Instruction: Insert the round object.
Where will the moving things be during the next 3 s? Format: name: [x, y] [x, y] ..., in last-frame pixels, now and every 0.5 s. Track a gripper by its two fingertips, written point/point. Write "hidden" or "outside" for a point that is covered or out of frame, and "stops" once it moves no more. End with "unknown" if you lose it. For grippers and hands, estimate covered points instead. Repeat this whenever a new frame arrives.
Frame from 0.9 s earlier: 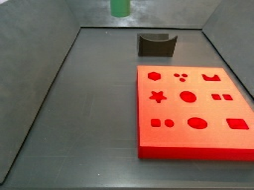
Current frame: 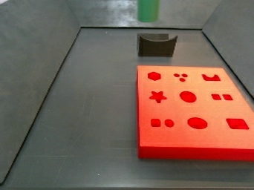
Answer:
green cylinder: [149, 3] [162, 16] [175, 30] [188, 43] [198, 56] [203, 67] [201, 74]
robot gripper: outside outside outside [174, 40]/[203, 42] [186, 52]/[212, 55] [192, 63]/[215, 67] [191, 69]/[214, 74]

